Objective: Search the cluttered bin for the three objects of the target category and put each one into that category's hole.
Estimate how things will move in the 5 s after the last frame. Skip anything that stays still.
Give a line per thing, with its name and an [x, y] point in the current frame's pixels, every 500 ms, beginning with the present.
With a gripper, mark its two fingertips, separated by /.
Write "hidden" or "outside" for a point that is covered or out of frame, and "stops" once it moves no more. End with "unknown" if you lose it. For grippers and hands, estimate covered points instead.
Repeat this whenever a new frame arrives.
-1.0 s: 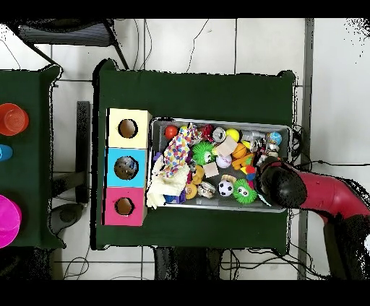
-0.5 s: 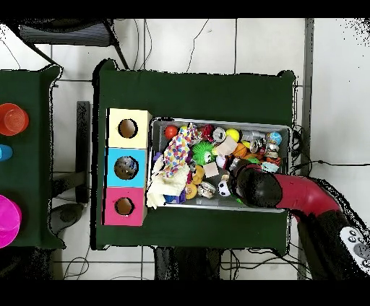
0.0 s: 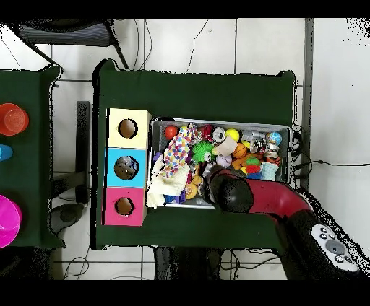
polka-dot cloth: [179, 150] [179, 150] [179, 150] [188, 152] [194, 153] [205, 155] [210, 156] [213, 157] [219, 157] [222, 160] [224, 164]
cream knitted cloth: [167, 185] [166, 185] [163, 186] [164, 184] [169, 184] [176, 181] [184, 181] [189, 180] [201, 180] [206, 182] [213, 189]
small soccer ball: hidden hidden [226, 188] [228, 188] [231, 187] [232, 182] [235, 177] [238, 177] [247, 177] [252, 177] [260, 176]
small basketball: [239, 151] [239, 151] [239, 151] [239, 151] [240, 150] [245, 149] [250, 144] [251, 144] [259, 151] stops
white ball: [224, 160] [224, 160] [224, 160] [224, 160] [226, 159] [231, 156] [236, 152] [239, 151] [243, 148] stops
wooden cube: [210, 170] [210, 170] [211, 170] [212, 169] [215, 167] [222, 163] [228, 163] [231, 161] [234, 160] stops
green spiky toy: hidden [245, 191] [245, 191] [245, 191] [246, 192] [246, 192] [247, 192] [247, 193] [251, 195] [254, 195] [257, 193]
multicoloured spiky caterpillar: [253, 173] [253, 173] [253, 173] [253, 173] [254, 173] [255, 174] [255, 174] [256, 174] [260, 175] [263, 175] [269, 173]
crushed red can: [258, 146] [258, 146] [258, 146] [258, 146] [259, 145] [259, 144] [263, 136] [267, 136] stops
crushed silver can: [206, 189] hidden [207, 189] [210, 190] [215, 190] [221, 191] [228, 192] [231, 193] hidden hidden hidden
purple toy brick: [158, 160] [158, 160] [158, 160] [159, 159] [161, 150] stops
gripper: [206, 164]/[216, 169] [179, 169]/[189, 174] [175, 172]/[185, 177] [185, 180]/[194, 185] [194, 178]/[204, 183] [207, 178]/[215, 183] [213, 175]/[222, 180] [218, 175]/[227, 179] [230, 176]/[239, 180] [235, 178]/[245, 181] [243, 178]/[253, 181]

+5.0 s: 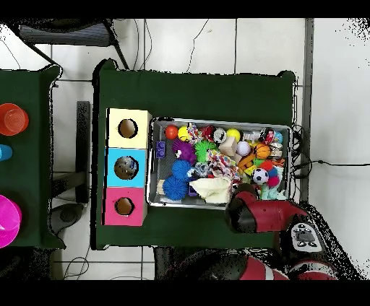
polka-dot cloth: [224, 164] [237, 165] [251, 154] [260, 156] [263, 160] [262, 165] [262, 164] [265, 166] stops
cream knitted cloth: [213, 189] [222, 190] [223, 186] stops
small soccer ball: [260, 176] [272, 167] [283, 140] stops
multicoloured spiky caterpillar: [269, 173] [277, 163] [281, 156] [280, 155] stops
light blue cloth: [274, 189] [276, 187] [269, 184] [267, 184] [267, 186] [267, 189] [267, 189] hidden [268, 188] stops
gripper: [242, 179]/[253, 181] [260, 170]/[271, 173] [278, 156]/[289, 159] [283, 149]/[295, 153] [291, 166]/[304, 171] [296, 169]/[308, 177] [275, 166]/[286, 173] [237, 161]/[247, 166] [210, 156]/[221, 160] [193, 157]/[203, 161] [182, 156]/[192, 160]

